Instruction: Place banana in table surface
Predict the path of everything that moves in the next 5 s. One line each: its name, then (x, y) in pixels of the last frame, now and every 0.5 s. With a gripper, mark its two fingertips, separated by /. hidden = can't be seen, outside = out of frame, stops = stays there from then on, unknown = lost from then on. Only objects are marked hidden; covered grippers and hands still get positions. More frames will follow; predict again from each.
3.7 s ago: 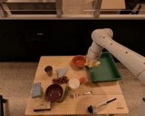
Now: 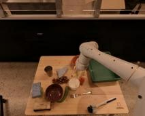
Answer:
yellow banana: (78, 75) (78, 75) (77, 76) (77, 76) (77, 76) (75, 75) (73, 74) (71, 74) (71, 74) stops
robot's right gripper: (76, 75)/(75, 74) (75, 76)/(74, 75) (74, 77)/(74, 76) (74, 78)/(74, 77) (74, 76)/(74, 75) (73, 75)/(72, 74) (70, 73)/(69, 72) (71, 76)/(67, 71) (73, 79)/(64, 69) (73, 79)/(64, 69) (74, 78)/(65, 68)

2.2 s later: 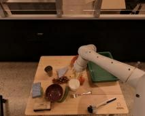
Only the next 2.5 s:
yellow banana: (77, 76) (74, 75) (72, 73) (71, 74) stops
robot's right gripper: (74, 75)/(73, 75) (72, 74)/(71, 73) (70, 74)/(68, 72) (72, 77)/(65, 69) (73, 79)/(64, 69) (73, 79)/(64, 69)

